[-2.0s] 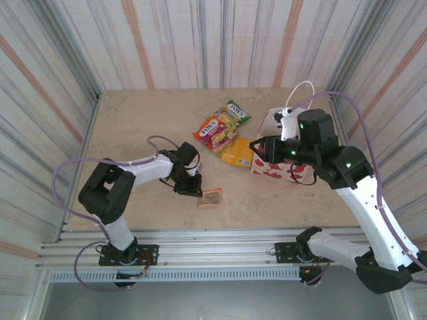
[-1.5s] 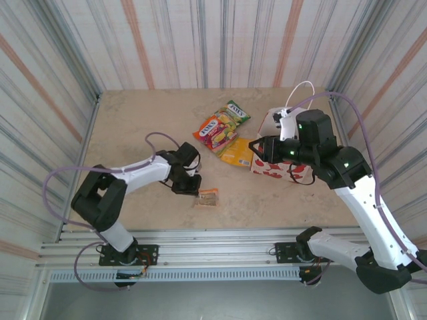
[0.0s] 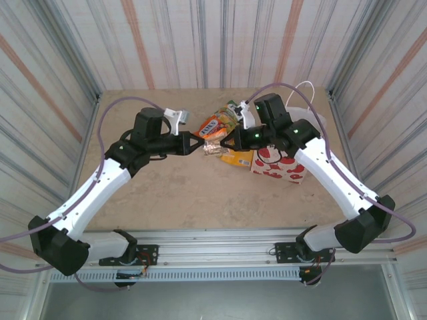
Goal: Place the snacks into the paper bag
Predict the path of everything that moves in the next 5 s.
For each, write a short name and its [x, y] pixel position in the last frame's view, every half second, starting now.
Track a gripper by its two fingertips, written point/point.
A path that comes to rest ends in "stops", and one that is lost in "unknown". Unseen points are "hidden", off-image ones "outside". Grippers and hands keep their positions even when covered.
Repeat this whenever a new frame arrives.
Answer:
small clear snack packet with orange edges: [215, 145] [270, 104] [281, 134] hidden hidden hidden hidden hidden hidden hidden hidden
orange and pink Fox's candy bag: [216, 135] [216, 135] [216, 135] [216, 135] [216, 135] [216, 135] [215, 135] [215, 136] [212, 144] [197, 160] [195, 162]
robot's left gripper: [202, 142]/[204, 142] [195, 136]/[204, 136] [196, 139]/[205, 138] [199, 145]/[208, 144] [201, 141]/[211, 139] [200, 128]/[209, 127] [201, 125]/[211, 125] [203, 130]/[210, 130] [205, 140]/[205, 140] [179, 161]/[180, 161] [170, 155]/[181, 155]
robot's right gripper: [222, 144]/[223, 144] [271, 105]/[272, 106] [293, 121]/[295, 124] [296, 126]/[305, 131] [257, 130]/[267, 130] [235, 137]/[245, 135] [229, 139]/[239, 136] [229, 140]/[238, 137] [226, 142]/[236, 139] [222, 146]/[232, 142] [218, 145]/[227, 141]

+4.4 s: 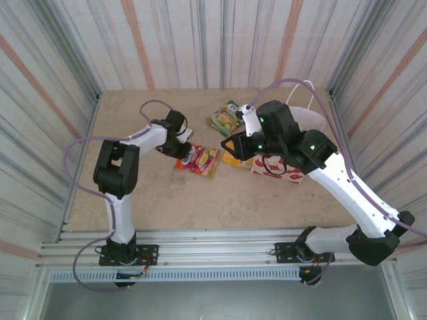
orange and pink Fox's candy bag: [197, 160] [196, 162] [194, 164] [192, 161] [191, 151] [190, 140] [194, 131] [204, 122] [207, 126] [216, 123] [241, 117]
robot's left gripper: [185, 157]/[185, 157] [170, 154]/[181, 155] [171, 162]/[182, 162] [178, 164]/[183, 164] [182, 163]/[182, 163] [177, 138]/[177, 138] [181, 134]/[181, 134] [187, 124]/[187, 125] [189, 118]/[190, 119] [192, 118]/[192, 118] [186, 101]/[196, 109]
robot's right gripper: [223, 145]/[233, 141] [218, 145]/[228, 141] [217, 146]/[227, 141] [218, 147]/[228, 142] [221, 145]/[231, 141] [218, 143]/[229, 139] [212, 143]/[225, 133] [215, 138]/[229, 128] [220, 133]/[227, 124] [226, 129]/[226, 128] [257, 99]/[258, 98]

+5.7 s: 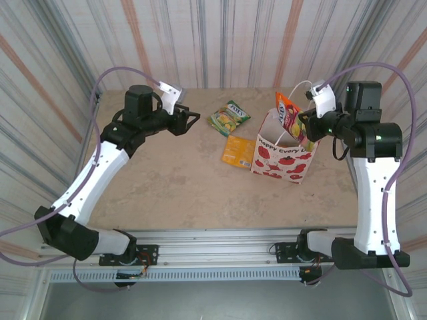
orange and pink Fox's candy bag: [294, 121] [302, 94] [304, 109] [298, 119] [286, 113] [283, 112] [285, 116] [286, 126] [285, 134] [283, 140] [282, 144]
robot's left gripper: [188, 110]/[199, 116] [189, 113]/[199, 119] [190, 113]/[200, 119] [191, 114]/[201, 120] [191, 114]/[201, 120] [191, 114]/[201, 120] [191, 114]/[201, 121] [191, 115]/[200, 121] [193, 116]/[202, 122] [201, 124]/[210, 128] [212, 147]/[221, 145]
robot's right gripper: [300, 117]/[302, 117] [313, 92]/[314, 91] [311, 105]/[312, 104] [305, 114]/[306, 112] [292, 109]/[293, 108] [290, 104]/[290, 102] [295, 108]/[295, 106] [290, 117]/[290, 116] [285, 136]/[287, 128] [285, 134]/[297, 123] [291, 132]/[308, 130]

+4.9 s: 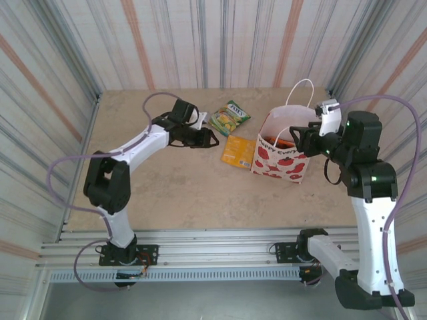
yellow snack pouch: [239, 151] [239, 151] [240, 151] [239, 144] [236, 133] [229, 127] [227, 134] [226, 134] [239, 118] [289, 98] [301, 125]
robot's left gripper: [209, 144]/[218, 144] [217, 153]/[226, 151] [225, 154]/[232, 151] [231, 152]/[232, 152] [224, 137]/[225, 137] [211, 128]/[212, 129] [211, 132]/[211, 133] [209, 132]/[210, 133] [206, 122]/[212, 134] [211, 122]/[218, 134] [213, 123]/[220, 135]
robot's right gripper: [291, 130]/[308, 125] [286, 140]/[302, 141] [281, 142]/[297, 142] [282, 143]/[297, 143] [282, 140]/[298, 140] [275, 128]/[291, 126] [242, 134]/[256, 128] [235, 135]/[239, 133] [246, 126]/[246, 126] [313, 96]/[313, 96] [311, 130]/[311, 130]

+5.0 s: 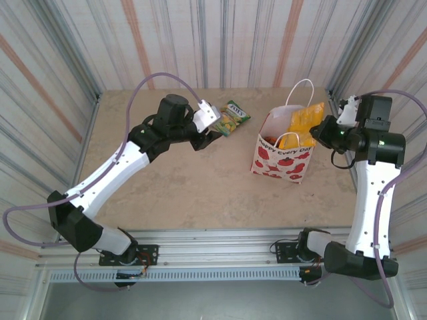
yellow snack pouch: [302, 127] [287, 124] [283, 130] [280, 134] [281, 137] [282, 138] stops
robot's left gripper: [213, 123]/[221, 135] [213, 123]/[221, 135] [214, 122]/[221, 134] [213, 123]/[221, 135] [213, 124]/[220, 135] [216, 125]/[224, 133] [210, 124]/[219, 128] [209, 125]/[218, 129] [205, 129]/[214, 129] [202, 133]/[210, 129] [207, 128]/[213, 124]
robot's right gripper: [311, 131]/[311, 131] [297, 127]/[297, 127] [289, 134]/[289, 134] [280, 135]/[280, 136] [300, 141]/[310, 147] [303, 134]/[313, 140] [284, 124]/[291, 128] [279, 132]/[287, 136] [279, 144]/[289, 148] [286, 115]/[298, 120] [276, 114]/[287, 117]

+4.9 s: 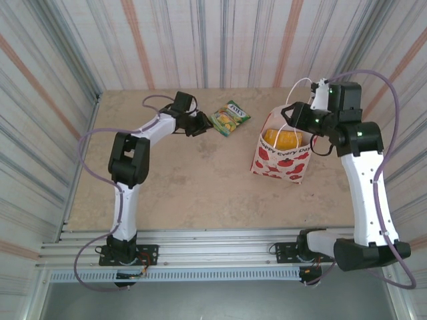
green Fox's candy bag: [229, 118] [229, 118] [229, 118] [231, 118] [229, 120] [219, 126] [221, 123] [222, 119] [229, 114] [238, 108] [250, 105]
robot's left gripper: [206, 130]/[213, 126] [207, 128]/[214, 123] [208, 126]/[215, 122] [212, 121]/[216, 118] [214, 122]/[214, 122] [206, 113]/[206, 113] [210, 118]/[210, 118] [208, 111]/[208, 111] [210, 100]/[210, 101] [214, 93]/[214, 94] [209, 88]/[216, 96]
robot's right gripper: [282, 113]/[293, 116] [269, 111]/[280, 112] [268, 110]/[279, 111] [268, 111]/[278, 111] [272, 112]/[282, 112] [262, 121]/[273, 120] [249, 132]/[261, 130] [243, 131]/[259, 124] [240, 127]/[254, 117] [248, 120]/[251, 116] [271, 114]/[272, 113]

